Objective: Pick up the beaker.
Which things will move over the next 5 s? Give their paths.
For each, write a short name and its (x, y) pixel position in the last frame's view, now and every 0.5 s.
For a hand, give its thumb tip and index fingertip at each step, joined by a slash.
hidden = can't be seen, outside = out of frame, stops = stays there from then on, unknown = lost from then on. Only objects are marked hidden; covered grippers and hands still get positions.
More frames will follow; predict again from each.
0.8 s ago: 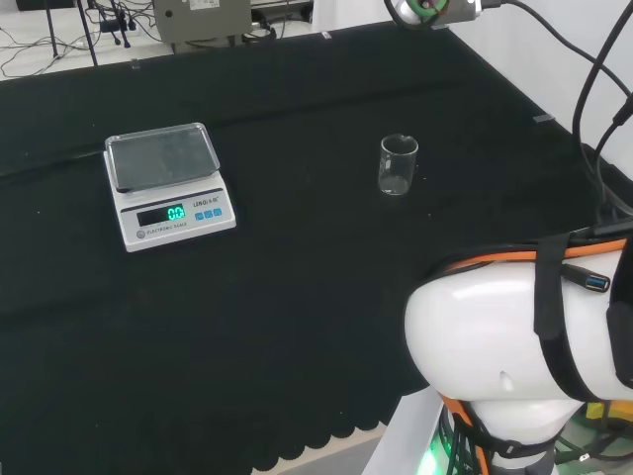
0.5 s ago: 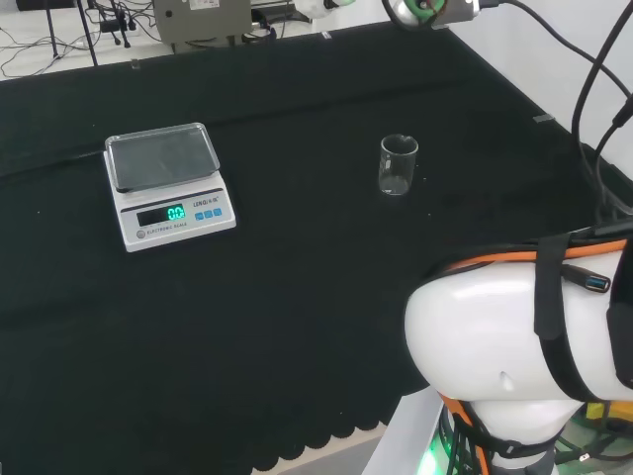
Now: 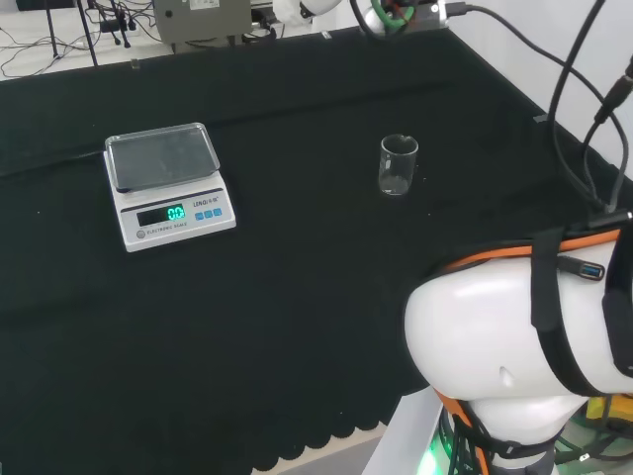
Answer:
white robot hand: (283, 11)/(316, 0) (239, 49)/(270, 0) (257, 75)/(286, 9) (321, 96)/(347, 35) (367, 127)/(392, 71) (367, 137)/(392, 82) (368, 147)/(392, 93) (368, 157)/(392, 105) (372, 167)/(391, 121) (379, 173)/(389, 144) (373, 168)/(385, 141)

